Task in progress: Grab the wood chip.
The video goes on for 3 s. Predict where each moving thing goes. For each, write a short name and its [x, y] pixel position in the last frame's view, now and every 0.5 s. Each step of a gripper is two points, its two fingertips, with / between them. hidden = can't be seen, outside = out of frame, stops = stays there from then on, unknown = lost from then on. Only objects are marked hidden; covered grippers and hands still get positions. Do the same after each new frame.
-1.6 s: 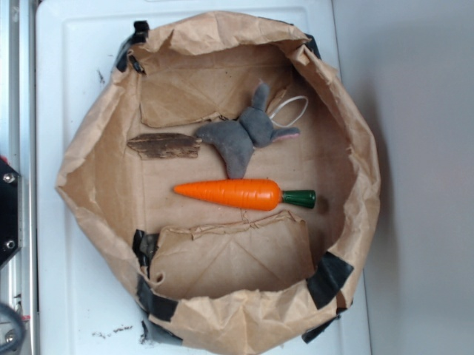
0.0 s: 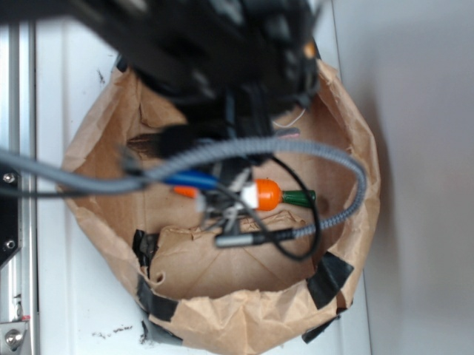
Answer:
black robot gripper: [231, 152]/[231, 85] [202, 162]/[202, 100] [187, 164]/[187, 108] [177, 168]/[177, 115] [170, 164]/[170, 126] [149, 160]/[150, 138] [130, 163]/[133, 141]

